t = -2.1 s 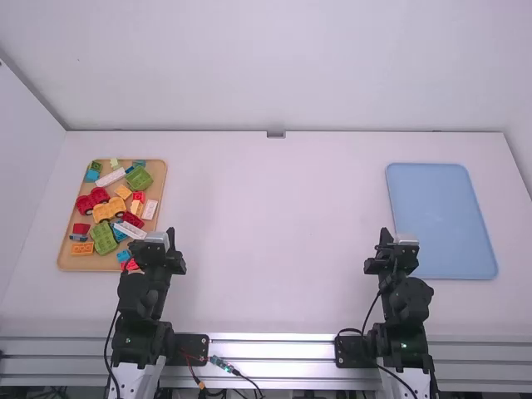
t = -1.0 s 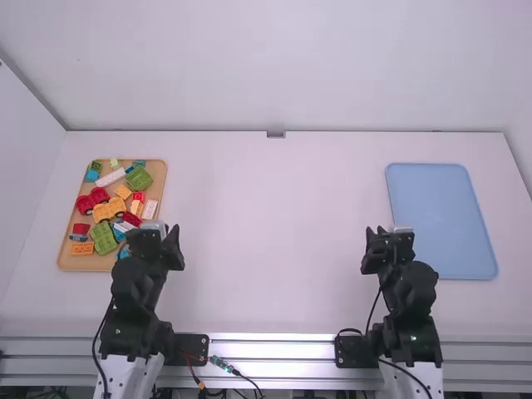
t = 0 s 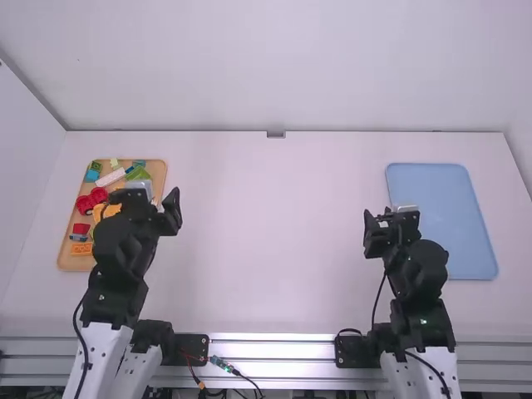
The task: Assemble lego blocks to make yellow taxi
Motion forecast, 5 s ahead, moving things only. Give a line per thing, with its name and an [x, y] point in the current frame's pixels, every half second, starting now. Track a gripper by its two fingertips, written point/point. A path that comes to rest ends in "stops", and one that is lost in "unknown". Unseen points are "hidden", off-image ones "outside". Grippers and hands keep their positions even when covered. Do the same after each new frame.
robot's left gripper: [154, 190]/[178, 189] [146, 176]/[180, 172] [147, 188]/[184, 181] [141, 194]/[179, 186] [115, 180]/[154, 174] [78, 182]/[115, 182] [79, 181]/[108, 196] [78, 190]/[104, 206] [93, 202]/[113, 216] [94, 202]/[118, 215] [96, 201]/[121, 212]
robot's right gripper: [366, 210]/[384, 208] [356, 193]/[382, 188] [351, 158]/[391, 150] [340, 156]/[380, 149] [332, 160]/[369, 152] [340, 165]/[375, 159] [330, 164]/[365, 156] [314, 168]/[348, 157] [310, 168]/[344, 158] stops

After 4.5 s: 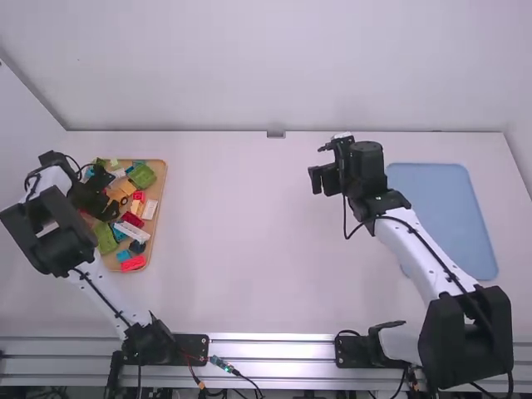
robot's left gripper: [94, 202]/[118, 215] [96, 201]/[121, 212] [94, 206]/[117, 211] [97, 208]/[124, 212] [97, 207]/[125, 211] [94, 209]/[121, 214] [89, 212]/[120, 216] [100, 206]/[131, 211] [105, 199]/[137, 201] [107, 198]/[136, 198] [104, 201]/[132, 199]

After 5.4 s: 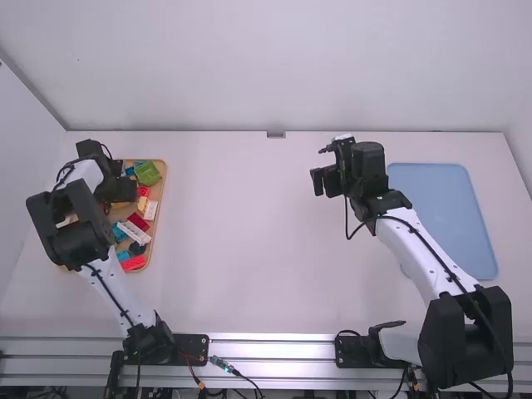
yellow wheeled car base: [120, 196] [121, 196] hidden hidden hidden [209, 180] [234, 204] [259, 227] [263, 229] stops
robot's left gripper: [109, 200]/[135, 198] [109, 203]/[135, 198] [114, 201]/[138, 194] [115, 202]/[132, 194] [111, 197]/[130, 192] [198, 184]/[213, 196] [253, 230]/[253, 249] [259, 225]/[258, 243] [253, 215]/[254, 245] [163, 149]/[192, 169] [113, 170]/[146, 164]
robot's right gripper: [312, 171]/[345, 160] [311, 172]/[344, 161] [311, 172]/[344, 161] [309, 173]/[342, 161] [309, 173]/[341, 161] [315, 178]/[348, 166] [324, 180]/[360, 168] [334, 198]/[369, 186] [328, 199]/[362, 184] [324, 194]/[358, 179] [323, 193]/[357, 179]

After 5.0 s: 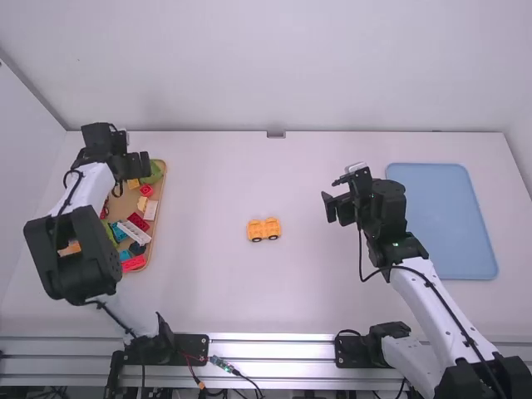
robot's left gripper: [113, 170]/[146, 164] [117, 177]/[143, 168] [116, 180]/[134, 172] [119, 182]/[136, 174] [127, 182]/[143, 176] [130, 186]/[145, 180] [121, 182]/[139, 178] [120, 184]/[137, 180] [124, 183]/[139, 179] [126, 185]/[141, 182] [128, 188]/[142, 184]
robot's right gripper: [323, 193]/[357, 179] [332, 192]/[367, 181] stops

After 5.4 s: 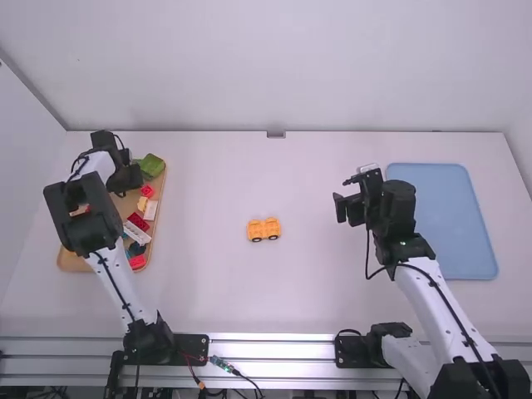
small yellow block: hidden hidden hidden [186, 121] [257, 170] [259, 206] [259, 204] [261, 202] [262, 201] [262, 200] [268, 189]
robot's left gripper: [130, 187]/[139, 185] [131, 188]/[138, 186] [130, 178]/[137, 176] [191, 126]/[199, 129] [257, 175]/[260, 181] [262, 208]/[263, 216] [261, 212]/[262, 218] [262, 203]/[263, 210] [265, 204]/[266, 212] [265, 202]/[266, 210] [264, 191]/[270, 221]
robot's right gripper: [335, 194]/[370, 182] [335, 194]/[370, 182] [328, 189]/[362, 174] [318, 181]/[336, 161] [301, 197]/[301, 167] [278, 223]/[273, 191] [255, 219]/[253, 185] [263, 208]/[266, 182] [261, 207]/[260, 188] [261, 201]/[260, 197] [260, 198]/[259, 191]

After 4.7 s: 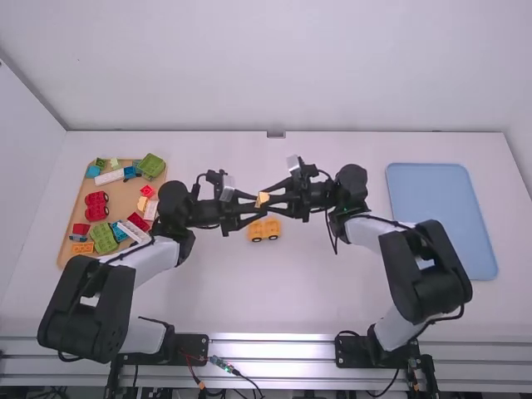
small yellow block: [262, 199] [272, 181] hidden hidden hidden [313, 228] hidden [310, 225] stops
robot's left gripper: [264, 201]/[266, 211] [255, 189]/[262, 216] [233, 181]/[251, 198] [220, 182]/[241, 203] [218, 182]/[238, 205] [218, 185]/[238, 207] [218, 184]/[237, 208] [242, 209]/[247, 242] [252, 216]/[257, 245] [266, 214]/[270, 244] [261, 219]/[268, 247]
robot's right gripper: [261, 203]/[260, 196] [273, 178]/[272, 172] [300, 165]/[304, 163] [305, 198]/[308, 190] [314, 232]/[314, 225] [309, 237]/[307, 220] [306, 236]/[305, 207] [318, 215]/[326, 183] [302, 233]/[309, 201] [306, 238]/[311, 208] [304, 237]/[309, 209]

